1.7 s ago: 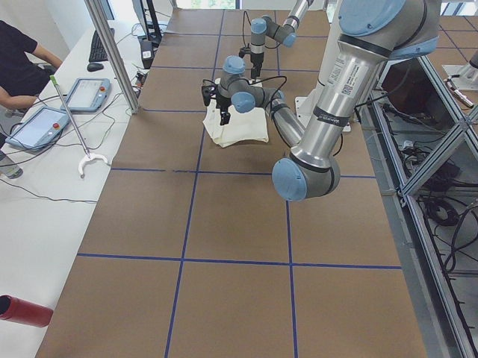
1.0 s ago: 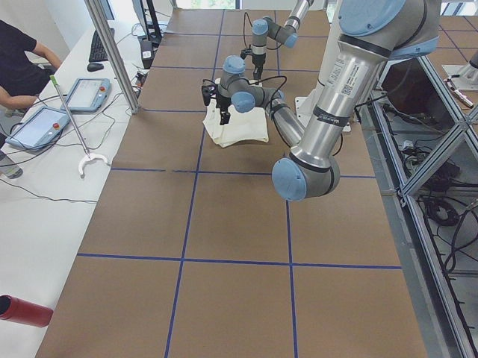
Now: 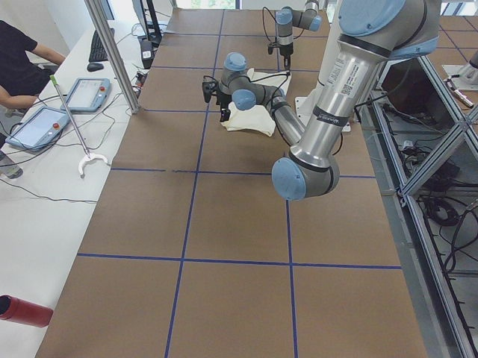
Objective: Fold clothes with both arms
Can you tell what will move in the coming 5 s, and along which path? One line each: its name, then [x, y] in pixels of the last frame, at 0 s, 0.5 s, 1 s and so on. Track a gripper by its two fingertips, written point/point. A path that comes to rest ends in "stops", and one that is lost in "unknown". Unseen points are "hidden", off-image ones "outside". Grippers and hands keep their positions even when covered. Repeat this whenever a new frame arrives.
cream cloth: [255, 101] [260, 100] [262, 99] [262, 99] [262, 99] [262, 99] [262, 99] [254, 102] [243, 107] [234, 111] [225, 114]
robot's left gripper: [222, 121]/[218, 106] [224, 122]/[220, 106] [252, 126]/[245, 112] [271, 131]/[263, 118] [276, 134]/[269, 123] [276, 132]/[274, 128] [274, 130]/[274, 130] [250, 128]/[250, 128] [215, 126]/[215, 126] [185, 126]/[185, 126] [176, 129]/[176, 128]
robot's right gripper: [288, 75]/[288, 75] [297, 73]/[297, 71] [280, 69]/[283, 63] [271, 68]/[274, 64] [269, 69]/[273, 65] [268, 69]/[272, 65] [268, 68]/[272, 64] [267, 68]/[271, 64] [264, 67]/[269, 63] stops

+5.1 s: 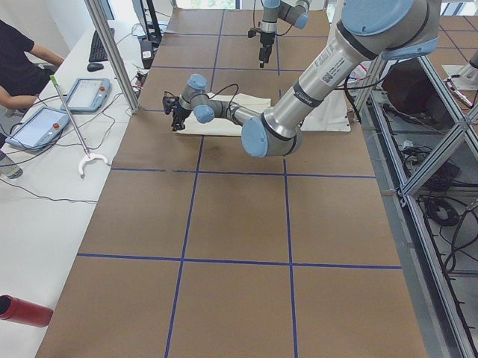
robot's left gripper: [174, 130]/[174, 128] [180, 135]/[178, 120] [213, 124]/[211, 108] [228, 122]/[227, 106] [229, 124]/[228, 107] [230, 125]/[228, 108] [230, 125]/[228, 109] [230, 125]/[229, 109] [231, 125]/[230, 109] stops
robot's right gripper: [262, 68]/[266, 64] [257, 74]/[262, 69] [256, 86]/[258, 77] [266, 96]/[264, 86] [268, 104]/[265, 93] [268, 104]/[264, 93] [268, 105]/[264, 93] [267, 104]/[263, 92] [265, 102]/[261, 90] [261, 96]/[258, 84] [260, 93]/[256, 80]

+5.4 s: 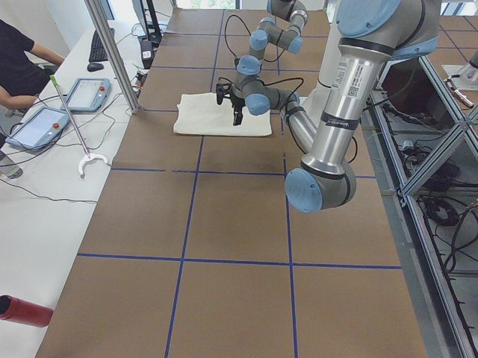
robot's left gripper: [235, 125]/[234, 109] [241, 127]/[238, 111] [267, 130]/[260, 116] [278, 135]/[270, 124] [275, 138]/[267, 128] [272, 137]/[265, 129] [268, 136]/[265, 132] [268, 135]/[265, 132] [268, 134]/[267, 132] [268, 131]/[268, 131] [269, 127]/[269, 126]
robot's right gripper: [254, 91]/[250, 79] [245, 88]/[242, 77] [249, 82]/[245, 72] [249, 81]/[246, 72] [249, 81]/[245, 71] [248, 81]/[245, 71] [248, 81]/[245, 71] [248, 81]/[245, 71] [248, 81]/[245, 71] [249, 82]/[247, 72] [259, 89]/[262, 80]

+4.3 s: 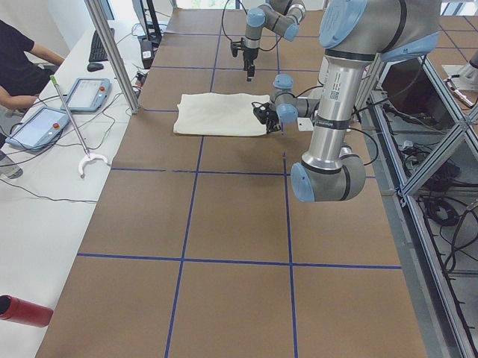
cream cloth: [223, 115] [223, 115] [223, 114] [223, 114] [223, 114] [223, 114] [223, 114] [223, 114] [223, 114] [227, 114] [233, 113]
robot's left gripper: [268, 133]/[267, 133] [269, 128]/[269, 127] [269, 127]/[269, 126] [269, 126]/[269, 126] [269, 126]/[269, 126] [269, 127]/[269, 126] [269, 127]/[269, 126] [269, 127]/[269, 126] [269, 127]/[269, 126] [269, 126]/[269, 126] [271, 121]/[271, 121]
robot's right gripper: [249, 81]/[245, 71] [254, 85]/[254, 76] [261, 93]/[267, 85] [260, 99]/[269, 92] [261, 102]/[269, 95] [261, 103]/[269, 96] [261, 104]/[269, 96] [261, 104]/[269, 97] [262, 104]/[267, 100] [263, 102]/[264, 102] [265, 98]/[265, 97]

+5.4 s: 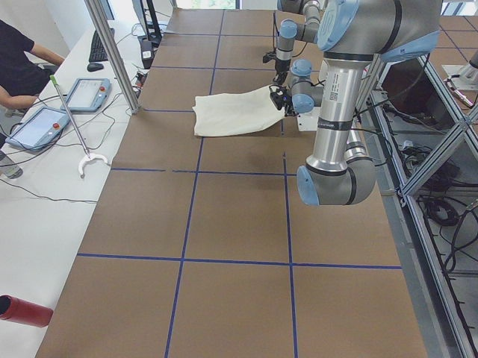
cream cloth: [239, 113] [248, 113] [240, 115] [229, 116] [225, 117] [222, 117] stops
robot's left gripper: [285, 116]/[285, 115] [296, 115]/[296, 114] [279, 105]/[278, 105] [240, 104]/[240, 104] [217, 113]/[217, 112] [209, 117]/[208, 117] [195, 134]/[191, 123] [206, 128]/[203, 112] [222, 118]/[219, 101] [220, 121]/[217, 104] [226, 119]/[224, 102]
robot's right gripper: [277, 92]/[277, 92] [281, 91]/[282, 91] [261, 86]/[261, 86] [230, 87]/[230, 86] [211, 97]/[211, 97] [203, 99]/[207, 98] [192, 91]/[202, 88] [189, 85]/[200, 81] [188, 72]/[197, 67] [189, 64]/[198, 60] [189, 61]/[198, 57]

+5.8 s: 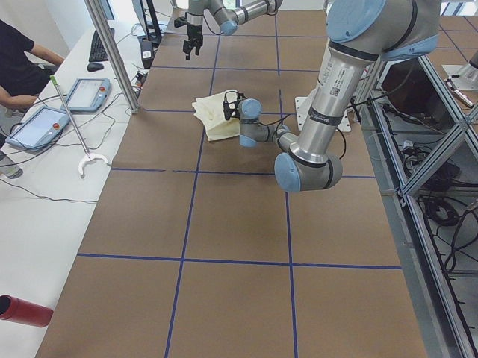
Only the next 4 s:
robot's left gripper: [239, 117]/[237, 100] [251, 121]/[249, 104] [264, 121]/[262, 104] [264, 121]/[262, 104] [233, 133]/[236, 115] [182, 170]/[194, 155] [158, 231]/[179, 213] [179, 261]/[198, 239] [196, 271]/[207, 245]
robot's right gripper: [188, 60]/[197, 55] [188, 60]/[197, 55] [188, 60]/[197, 55] [189, 56]/[197, 51] [199, 38]/[203, 31] [213, 19]/[212, 11] [229, 5]/outside [236, 4]/outside [239, 5]/outside

